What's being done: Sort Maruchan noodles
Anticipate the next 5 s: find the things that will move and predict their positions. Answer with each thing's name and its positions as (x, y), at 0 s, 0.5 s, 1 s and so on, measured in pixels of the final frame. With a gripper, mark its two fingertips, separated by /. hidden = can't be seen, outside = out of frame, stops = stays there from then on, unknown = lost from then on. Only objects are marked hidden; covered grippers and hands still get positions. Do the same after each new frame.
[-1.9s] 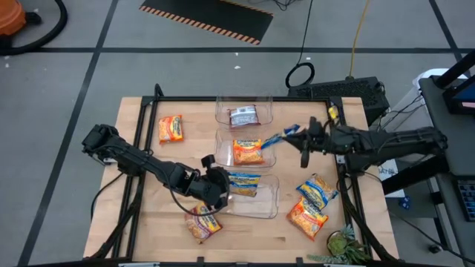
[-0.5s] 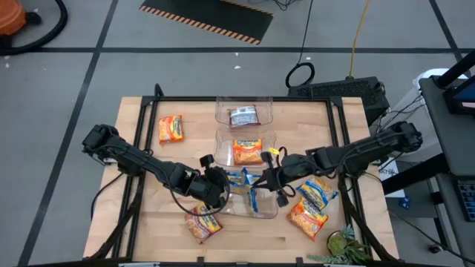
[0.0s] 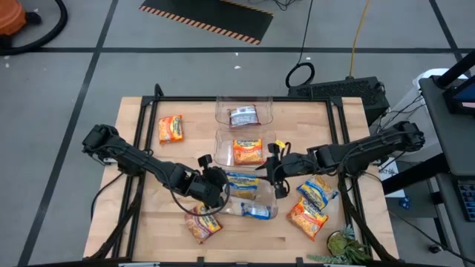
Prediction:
robot's left gripper: (225, 174)/(227, 180) (207, 164)/(210, 170) (184, 147)/(189, 151) (169, 145)/(174, 148) (182, 141)/(186, 145) (173, 136)/(181, 143) (177, 138)/(182, 144) (179, 141)/(180, 141) (179, 141)/(179, 141) (176, 139)/(180, 146) (175, 136)/(180, 144)
robot's right gripper: (256, 175)/(255, 169) (263, 168)/(263, 160) stops

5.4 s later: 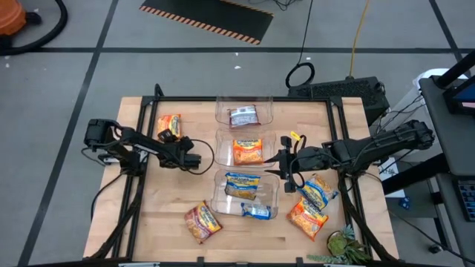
orange Maruchan noodle packet: (168, 128) (170, 128) (174, 132) (189, 138) (202, 138) (215, 135) (230, 135) (245, 136) (247, 143) (236, 152) (234, 154)
robot's left gripper: (174, 138)/(178, 143) (174, 140)/(174, 140) (178, 139)/(178, 139) (186, 137)/(186, 137) (189, 127)/(189, 127) (215, 127)/(215, 127) (236, 125)/(236, 125) (247, 130)/(247, 130) (253, 134)/(253, 134) (239, 142)/(242, 149) (220, 155)/(223, 164)
robot's right gripper: (265, 169)/(264, 162) (265, 169)/(264, 162) (264, 169)/(264, 162) (264, 169)/(264, 162) (265, 169)/(265, 162) (266, 169)/(266, 162) (273, 173)/(273, 165) (276, 175)/(276, 168) (279, 177)/(279, 171) (280, 179)/(280, 173) (276, 182)/(276, 176)

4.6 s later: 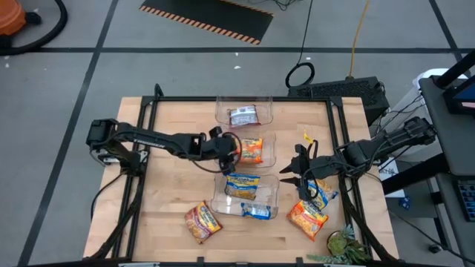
blue Maruchan noodle packet: (318, 191) (318, 191) (318, 191) (318, 191) (318, 191) (318, 191) (318, 191) (318, 191) (315, 190) (311, 189) (304, 186)
robot's left gripper: (235, 145)/(237, 153) (216, 158)/(218, 167) (210, 174)/(212, 183) (214, 178)/(216, 187) (218, 179)/(220, 189) (222, 170)/(223, 180) (223, 164)/(225, 174) (223, 164)/(225, 174) (222, 167)/(225, 177) stops
robot's right gripper: (280, 179)/(280, 173) (277, 186)/(277, 180) (295, 208)/(295, 202) (324, 214)/(326, 209) (336, 202)/(339, 194) (335, 203)/(338, 192) (334, 200)/(337, 193) (333, 202)/(337, 192) (334, 199)/(336, 193) (331, 195)/(331, 195) (324, 189)/(324, 189)

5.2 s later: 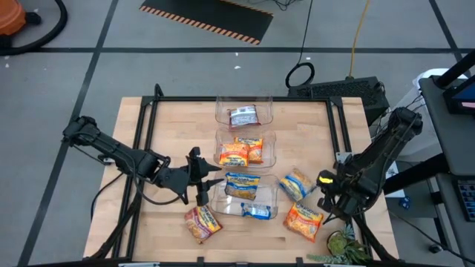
blue Maruchan noodle packet: (298, 184) (295, 183) (295, 183) (295, 183) (294, 183) (290, 181) (286, 178) (288, 178) (282, 179) (269, 187) (257, 194)
robot's right gripper: (318, 184)/(318, 184) (317, 187)/(317, 187) (315, 193)/(319, 183) (311, 188)/(315, 179) (309, 189)/(311, 181) (306, 184)/(306, 184) (299, 175)/(299, 175) (296, 171)/(296, 171) (288, 170)/(288, 170) (271, 174)/(271, 174) (256, 177)/(256, 177)

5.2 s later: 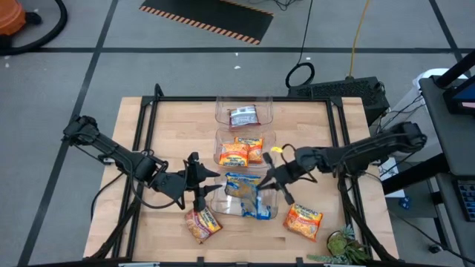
maroon Maruchan noodle packet: (203, 222) (203, 222) (203, 222) (203, 222) (203, 222) (203, 222) (203, 222) (203, 222) (202, 217) (199, 210) (194, 203)
robot's left gripper: (220, 175)/(222, 186) (219, 179)/(221, 189) (217, 186)/(218, 196) (217, 187)/(218, 197) (196, 212)/(197, 222) (191, 219)/(193, 229) (182, 211)/(186, 225) (188, 209)/(188, 224) (189, 213)/(190, 219) (184, 203)/(185, 207) (186, 199)/(187, 202)
robot's right gripper: (254, 189)/(254, 189) (255, 186)/(255, 186) (275, 177)/(274, 172) (285, 200)/(283, 194) (295, 210)/(293, 204) stops

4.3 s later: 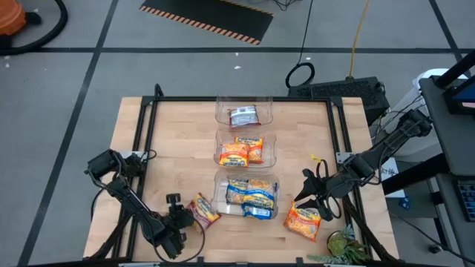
maroon Maruchan noodle packet: (200, 212) (196, 206) (191, 199) (192, 186) (210, 142) (229, 98) (240, 92) (236, 105) (233, 110) (232, 112) (231, 113)
robot's left gripper: (186, 208)/(187, 213) (186, 199)/(187, 203) (186, 201)/(186, 201) (180, 181)/(180, 181) (192, 130)/(192, 130) (218, 88)/(218, 88) (232, 81)/(232, 81) (232, 92)/(234, 95) (215, 99)/(220, 104) (205, 129)/(209, 135) (206, 149)/(209, 155)
robot's right gripper: (297, 207)/(295, 201) (297, 207)/(295, 201) (297, 207)/(295, 201) (297, 207)/(295, 201) (297, 205)/(294, 199) (300, 203)/(297, 196) (310, 194)/(306, 188) (312, 192)/(309, 185) (306, 187)/(304, 181) (301, 205)/(300, 198) (317, 227)/(316, 218)

